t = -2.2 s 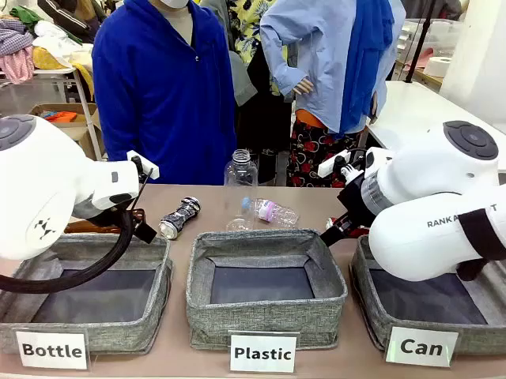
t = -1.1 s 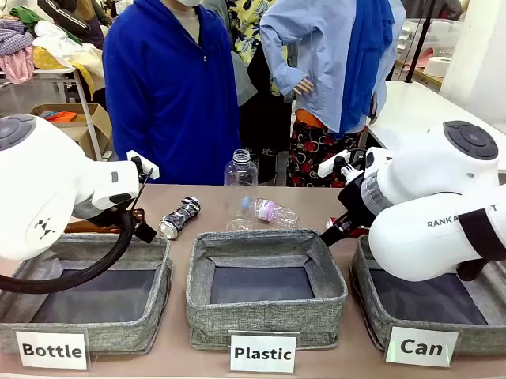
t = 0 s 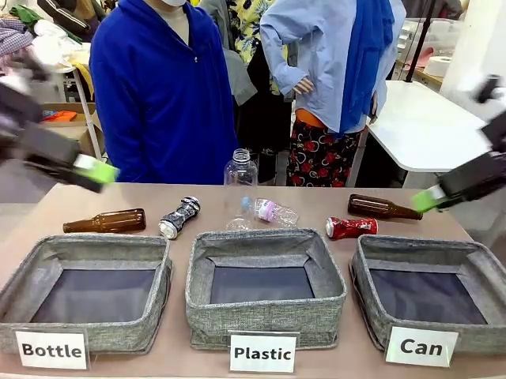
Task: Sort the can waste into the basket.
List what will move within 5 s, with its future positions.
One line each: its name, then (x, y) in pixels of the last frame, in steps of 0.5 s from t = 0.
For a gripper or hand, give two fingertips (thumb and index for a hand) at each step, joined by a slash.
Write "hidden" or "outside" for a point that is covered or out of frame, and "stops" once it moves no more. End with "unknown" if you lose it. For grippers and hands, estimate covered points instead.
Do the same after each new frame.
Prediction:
large clear plastic bottle: (240, 192) (240, 192) (240, 192) (240, 188) (239, 183) (239, 178) (251, 222) (267, 278) (261, 291) stops
hand on the left: outside outside outside outside outside (244, 151)/(255, 159) (239, 195)/(237, 207) (233, 251)/(216, 265) (215, 202)/(212, 214) (201, 167)/(203, 177) outside
robot's left gripper: (119, 181)/(109, 186) outside outside outside stops
robot's right gripper: (430, 207)/(408, 206) outside outside outside (422, 194)/(401, 190) (417, 195)/(387, 210) (413, 191)/(383, 205) (378, 185)/(360, 199) (365, 199)/(372, 218) (358, 202)/(368, 223) (336, 220)/(345, 241)

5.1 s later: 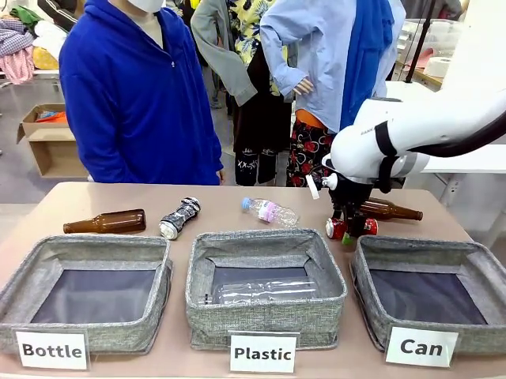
crushed red can: (352, 228) (352, 228) (352, 228) (376, 199) (438, 210) (479, 239) (463, 258) (430, 274) (403, 287) stops
brown glass bottle: (384, 208) (384, 208) (384, 208) (384, 208) (384, 208) (384, 208) (345, 195) (278, 172) (213, 157) (154, 178) (116, 253)
hand on the left: outside outside outside outside outside outside outside outside (216, 145)/(213, 168) (165, 167)/(150, 192) (125, 237)/(100, 262)
hand on the right: (219, 178)/(221, 184) (219, 178)/(221, 185) (224, 178)/(225, 183) (247, 182)/(252, 185) (296, 178)/(304, 178) (343, 194)/(356, 188) (327, 191)/(338, 188) (276, 166)/(281, 170) (234, 150)/(235, 161) (233, 176)/(234, 181) outside
robot's right gripper: (334, 223)/(343, 244) (338, 227)/(343, 241) (340, 230)/(343, 241) (352, 206)/(354, 213) (429, 204)/(433, 213) (469, 254)/(477, 265) (457, 235)/(475, 262) (452, 227)/(472, 259) (425, 218)/(441, 240) (418, 183)/(440, 169) (417, 179)/(435, 159)

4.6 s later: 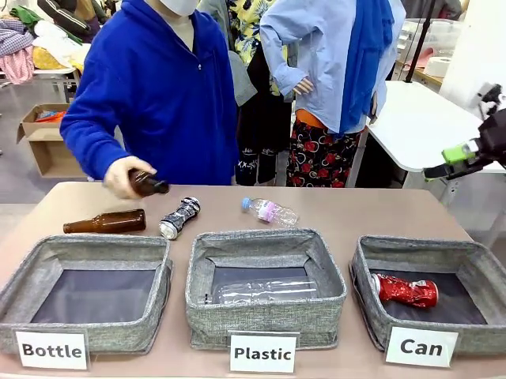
brown glass bottle: (142, 182) (109, 271) (94, 290) (84, 293) (76, 296) (70, 299) stops
brown glass bottle: (107, 223) (107, 223) (107, 223) (107, 223) (107, 223) (107, 223) (107, 223) (107, 223) (104, 224) (100, 227) (117, 285)
hand on the left: (155, 171)/(138, 197) (117, 254)/(91, 279) (146, 215)/(128, 233) (191, 146)/(186, 156) (201, 138)/(197, 145) (202, 144)/(197, 150) (168, 167)/(163, 176) (122, 203)/(118, 224) (112, 212)/(100, 239) (111, 214)/(89, 244) (134, 256)/(109, 278)
robot's left gripper: outside outside outside outside outside (2, 153)/(24, 187) (22, 154)/(35, 184) (98, 168)/(81, 190) outside outside outside
robot's right gripper: (424, 177)/(443, 157) (414, 179)/(432, 160) (417, 179)/(436, 161) stops

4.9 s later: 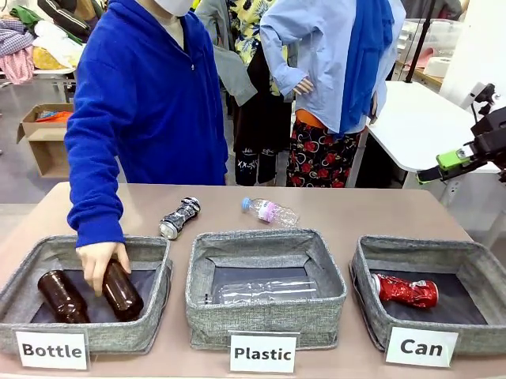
small plastic bottle with pink label and blue cap: (270, 212) (270, 212) (270, 212) (270, 212) (270, 212) (270, 212) (270, 212) (271, 202) (276, 198) (287, 225) (268, 264)
crushed black and silver can: (179, 218) (179, 218) (179, 218) (179, 218) (179, 218) (179, 218) (179, 218) (178, 217) (170, 207) (133, 182) (81, 221)
hand on the left: (129, 272)/(99, 295) (154, 195)/(148, 212) (200, 146)/(198, 153) (202, 147)/(200, 155) (206, 149)/(203, 157) (217, 144)/(221, 153) (212, 146)/(215, 156) (208, 148)/(211, 158) (204, 149)/(206, 160) (199, 150)/(202, 161) (202, 151)/(206, 160)
hand on the right: outside outside (218, 180)/(220, 186) outside outside (249, 184)/(256, 186) (288, 178)/(294, 185) (281, 181)/(285, 193) (278, 186)/(281, 204) (290, 197)/(291, 218) (282, 170)/(287, 178)
robot's left gripper: outside outside outside (118, 170)/(97, 193) (173, 211)/(147, 208) (186, 210)/(162, 204) (192, 220)/(171, 214) (185, 228)/(171, 222) (181, 218)/(171, 215) (134, 182)/(126, 179) (75, 243)/(79, 235)

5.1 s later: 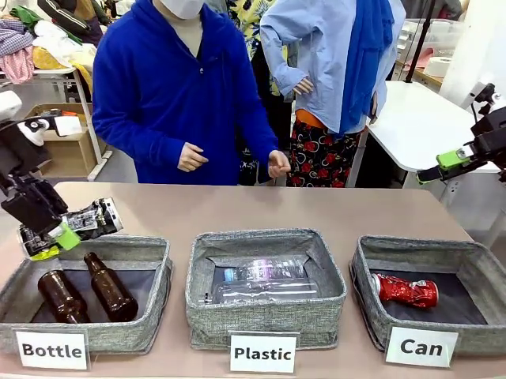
crushed black and silver can: (70, 229) (87, 223) (276, 188) (327, 210) (378, 232) (429, 254) (427, 292) (425, 310) stops
hand on the left: (202, 151)/(207, 160) (198, 150)/(203, 159) (186, 154)/(192, 163) (191, 153)/(197, 161) (196, 152)/(202, 158) (202, 152)/(207, 156) (202, 146)/(208, 154) stops
robot's left gripper: (74, 244)/(78, 236) (94, 236)/(97, 228) (269, 204)/(265, 192) (421, 280)/(416, 262) (439, 274)/(436, 255) (426, 269)/(421, 240) (430, 268)/(422, 228) (355, 236)/(345, 200) (239, 208)/(227, 185) (109, 161)/(115, 176) (100, 154)/(110, 176)
robot's right gripper: (418, 179)/(437, 161) (437, 177)/(455, 161) outside outside outside outside outside outside (504, 196)/outside (420, 206)/(430, 175) (419, 206)/(429, 176)

